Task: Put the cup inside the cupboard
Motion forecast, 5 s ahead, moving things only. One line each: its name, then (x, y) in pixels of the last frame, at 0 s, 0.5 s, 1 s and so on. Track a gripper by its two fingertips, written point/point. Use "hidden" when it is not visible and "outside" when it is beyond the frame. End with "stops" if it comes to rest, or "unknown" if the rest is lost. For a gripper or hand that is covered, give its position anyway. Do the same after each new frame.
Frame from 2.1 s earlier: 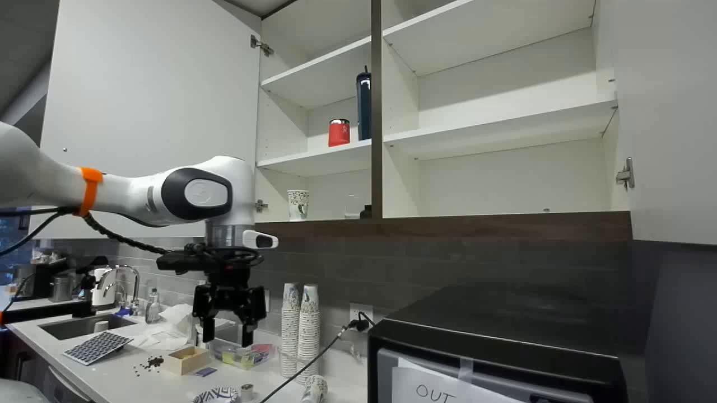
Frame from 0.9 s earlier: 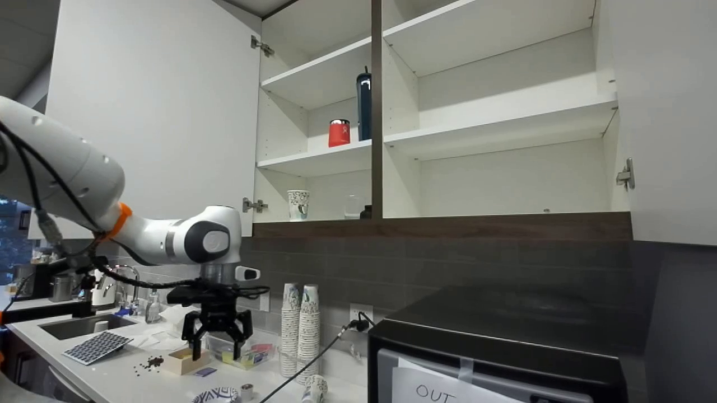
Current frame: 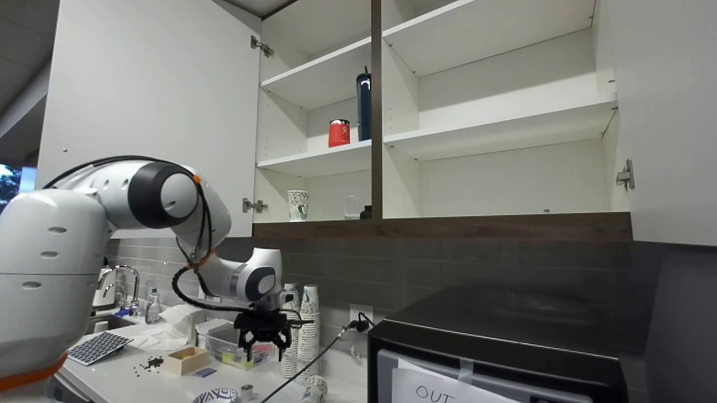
gripper: (280, 359)/(251, 360) (283, 359)/(255, 359) (303, 356)/(278, 357) (317, 364)/(292, 367) (330, 366)/(306, 370) (325, 383)/(299, 385) (319, 390)/(293, 391) (317, 397)/(292, 396) (318, 402)/(293, 400) outside/(298, 402) (322, 390)/(306, 389)

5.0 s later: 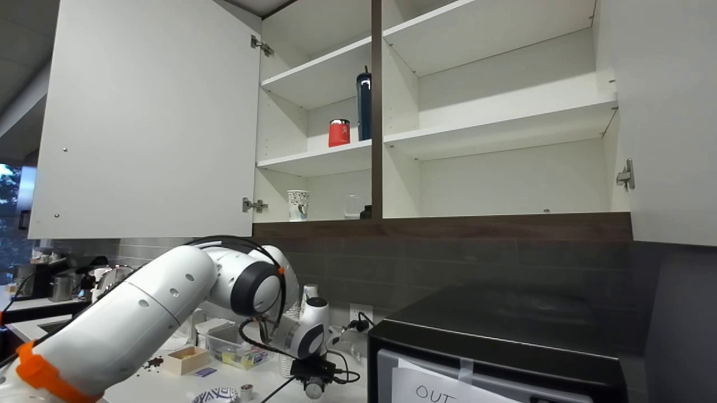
patterned paper cup: (316, 384) (333, 378) (344, 382) (327, 400) (322, 402) hidden hidden hidden (334, 402) hidden hidden
gripper: (322, 390)/(306, 389) (343, 383)/(326, 384) (349, 387)/(331, 391) outside outside (326, 389)/(307, 383) (327, 391)/(316, 384) (323, 397)/(316, 392) (332, 396)/(326, 391) (343, 400)/(336, 394) outside/(341, 401)

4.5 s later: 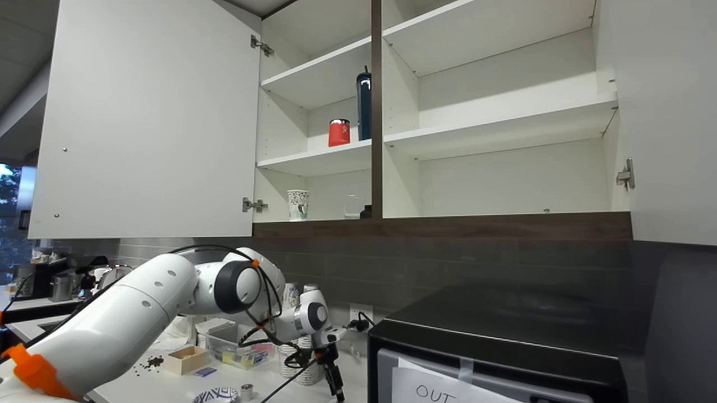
patterned paper cup: hidden hidden hidden (330, 400) (335, 390) (338, 381) (335, 378) (335, 377) (336, 379) (338, 383) (339, 386)
gripper: (342, 400)/(336, 394) outside/(341, 400) outside (344, 398)/(344, 398) (347, 376)/(347, 376) (353, 359)/(353, 358) (339, 368)/(339, 367) (341, 368)/(340, 367) (341, 368)/(341, 367) (341, 365)/(341, 365) (352, 369)/(352, 369)

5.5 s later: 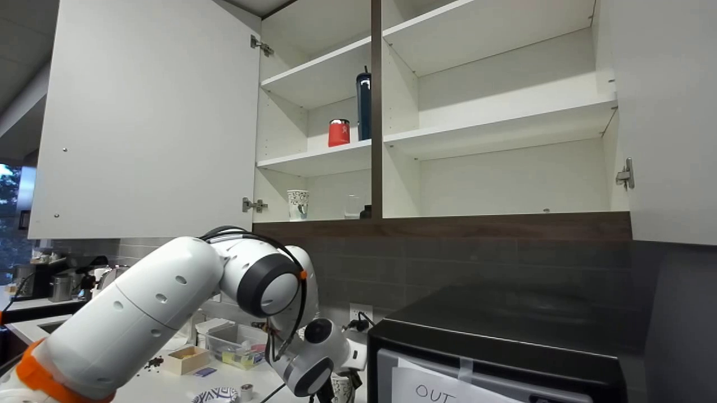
patterned paper cup: (341, 392) (342, 396) (345, 399) (345, 399) (345, 399) (345, 399) (345, 399) (345, 396) (342, 381) (330, 372) (298, 372)
gripper: (355, 378)/(355, 377) (359, 382)/(356, 378) (375, 380)/(363, 364) (373, 379)/(356, 364) (355, 392)/(339, 379) (349, 397)/(334, 384) (352, 402)/(338, 390) (351, 401)/(346, 396) (348, 370)/(348, 369) (339, 355)/(338, 355) (311, 352)/(310, 352)

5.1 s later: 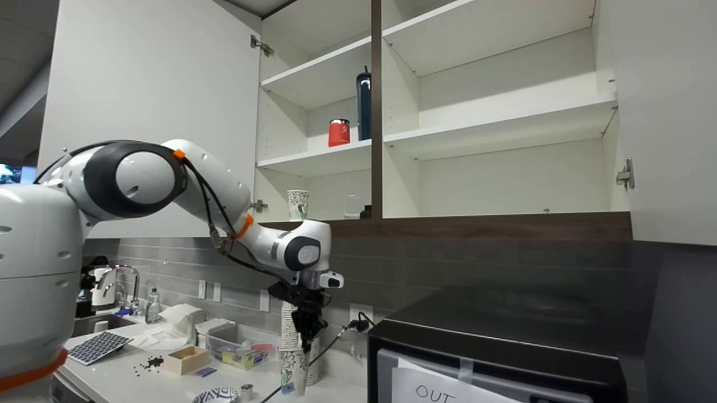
patterned paper cup: (294, 372) (282, 356) (278, 326) (282, 289) (285, 252) (287, 223) (292, 216) (293, 211) (292, 201) (298, 205) (304, 201)
gripper: (308, 352)/(307, 351) (291, 334)/(290, 333) (290, 330)/(289, 330) (294, 305)/(293, 305) (294, 231)/(293, 231) (295, 205)/(294, 205) (300, 200)/(299, 200) (301, 194)/(300, 194) (300, 187)/(300, 187) (305, 191)/(305, 191) (310, 188)/(310, 188)

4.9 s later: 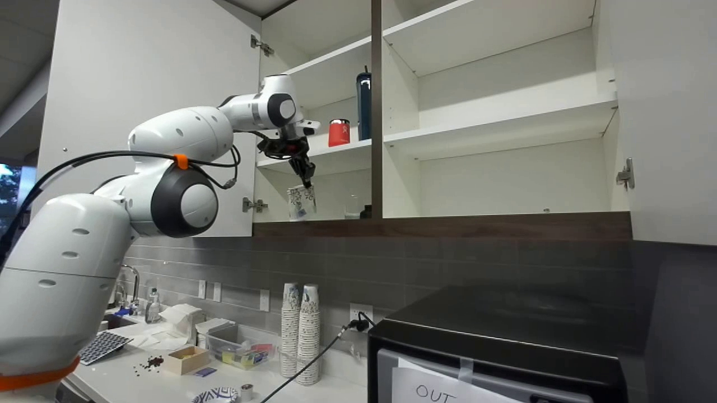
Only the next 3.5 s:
patterned paper cup: (304, 200) (310, 202) (315, 204) stops
gripper: (310, 188)/(309, 188) (315, 189)/(315, 189) (320, 191)/(315, 189) (324, 192)/(313, 187) (324, 188)/(311, 183) (327, 178)/(311, 174) (326, 173)/(309, 170) (317, 164)/(296, 161)

